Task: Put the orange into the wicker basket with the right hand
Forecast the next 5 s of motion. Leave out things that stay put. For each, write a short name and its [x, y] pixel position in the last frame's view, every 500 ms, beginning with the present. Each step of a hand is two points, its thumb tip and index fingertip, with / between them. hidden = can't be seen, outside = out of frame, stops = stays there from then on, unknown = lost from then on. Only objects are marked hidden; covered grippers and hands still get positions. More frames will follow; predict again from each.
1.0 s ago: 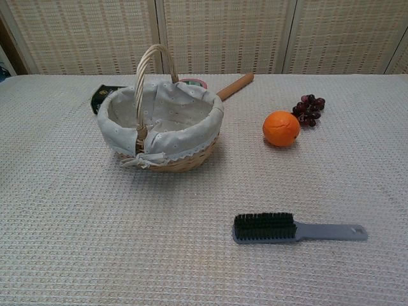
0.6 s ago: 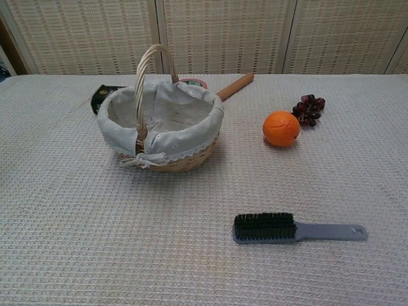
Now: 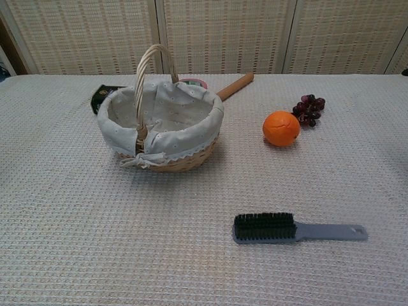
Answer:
orange: [281, 128] [281, 128] [281, 128] [275, 135] [257, 106] [210, 63] [196, 88] [193, 98] [183, 129] [181, 131] [186, 131]
right robot hand: outside [301, 149]/[287, 97] [275, 150]/[266, 103] [260, 150]/[256, 107] [239, 121]/[237, 84] [187, 81]/[187, 44] [176, 106]/[175, 73] [175, 114]/[172, 55] [194, 107]/[187, 37] [222, 99]/[209, 24] outside

